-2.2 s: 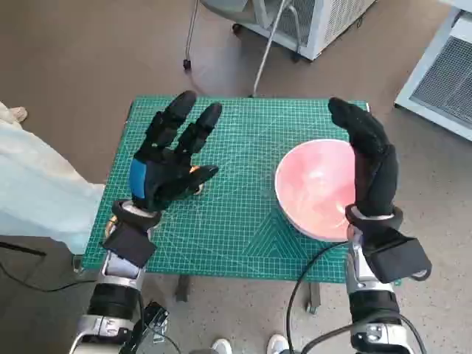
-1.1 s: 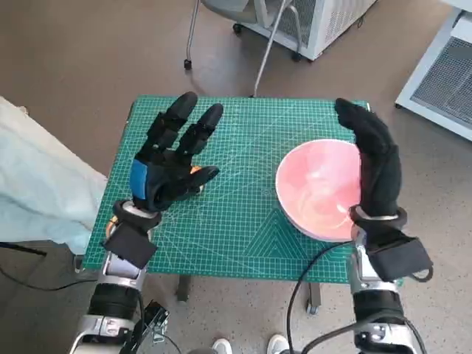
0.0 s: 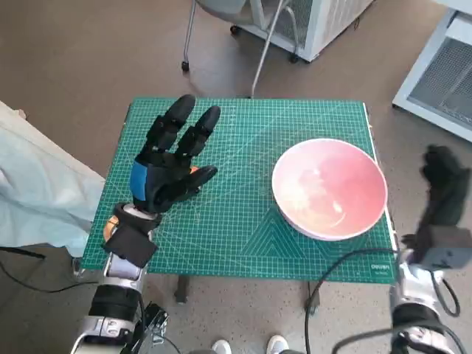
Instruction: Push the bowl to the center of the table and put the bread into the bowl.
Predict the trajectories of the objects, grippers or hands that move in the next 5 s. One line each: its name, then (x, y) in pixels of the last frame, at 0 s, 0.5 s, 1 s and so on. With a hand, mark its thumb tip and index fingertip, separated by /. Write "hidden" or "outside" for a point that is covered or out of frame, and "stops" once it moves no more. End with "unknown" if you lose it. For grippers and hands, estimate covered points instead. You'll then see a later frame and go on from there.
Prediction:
pink bowl: (331, 190) (331, 190) (320, 181) (292, 175) (273, 171) (267, 171) stops
left robot hand: (217, 170)/(218, 108) (215, 169)/(217, 108) (209, 170)/(210, 106) (203, 170)/(201, 107) (195, 170)/(192, 107) (188, 169)/(182, 106) (175, 166)/(171, 105) (159, 160)/(155, 98) (158, 171)/(169, 111) (162, 186)/(186, 130) (168, 195)/(189, 149)
right robot hand: (468, 170)/(440, 147) (448, 162)/(417, 148) (431, 149)/(395, 133) (404, 131)/(369, 117) (386, 115)/(351, 104) (381, 105)/(347, 96) (389, 80)/(350, 63) (390, 94)/(329, 54) (385, 109)/(317, 62) (382, 119)/(311, 69) (387, 124)/(315, 71)

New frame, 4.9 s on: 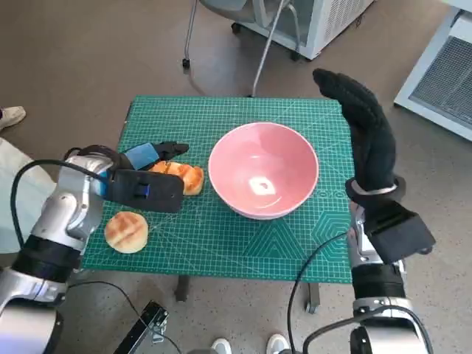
oblong bread roll: (176, 178) (176, 178) (178, 178) (174, 178) (176, 153) (189, 90) (259, 128) (285, 160) (276, 170) (266, 175) (264, 175)
left robot hand: (167, 194)/(188, 148) (173, 198)/(191, 153) (175, 198)/(200, 161) (171, 195)/(197, 165) (173, 170)/(198, 140) (186, 113)/(211, 73) (251, 149)/(285, 117) (275, 178)/(311, 154) (269, 185)/(303, 157) (264, 179)/(298, 144) (252, 173)/(288, 126)
right robot hand: (386, 124)/(315, 71) (389, 124)/(317, 70) (389, 124)/(318, 71) (389, 125)/(319, 73) (390, 124)/(320, 74) (392, 122)/(321, 73) (398, 128)/(327, 74) (408, 134)/(336, 80) (415, 136)/(343, 83) (412, 136)/(340, 83) (402, 135)/(330, 83)

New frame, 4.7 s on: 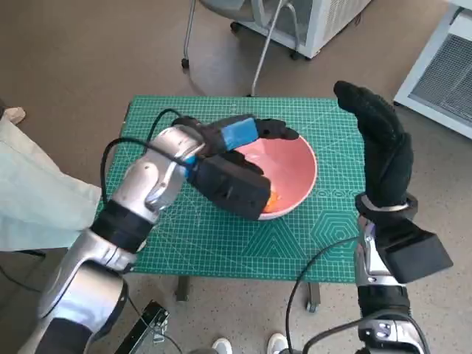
round bread bun: hidden (127, 232) (127, 232) (127, 232) (127, 232) (127, 232) (127, 232) (124, 228) (125, 229) (138, 159) (202, 136)
left robot hand: (263, 173)/(298, 136) (245, 172)/(281, 120) (159, 192)/(190, 125) (113, 229)/(144, 158) (113, 238)/(141, 171) (122, 245)/(148, 186) (126, 250)/(151, 201) (124, 248)/(149, 209) (122, 244)/(149, 223) (136, 184)/(162, 149) (199, 160)/(230, 132)
right robot hand: (409, 135)/(337, 83) (398, 134)/(325, 83) (389, 133)/(317, 83) (386, 130)/(311, 83) (385, 127)/(309, 82) (389, 125)/(311, 80) (395, 127)/(318, 80) (396, 128)/(320, 81) (397, 128)/(322, 81) (398, 130)/(322, 83) (403, 129)/(330, 81)

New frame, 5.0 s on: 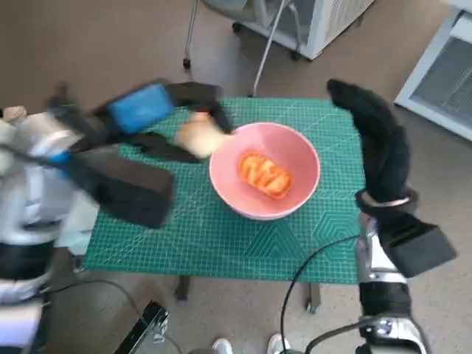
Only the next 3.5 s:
round bread bun: (202, 136) (234, 151) (259, 164) (257, 178) (255, 192) stops
left robot hand: (199, 160)/(230, 132) (229, 172)/(260, 150) (253, 182)/(285, 162) (250, 184)/(288, 150) (245, 184)/(283, 139) (235, 171)/(261, 118) (225, 158)/(239, 96) (219, 150)/(226, 83)
right robot hand: (403, 129)/(330, 81) (406, 136)/(334, 88) (411, 141)/(338, 92) (409, 141)/(336, 92) (404, 139)/(331, 91) (406, 132)/(331, 82) (408, 124)/(332, 72) (409, 120)/(332, 66)

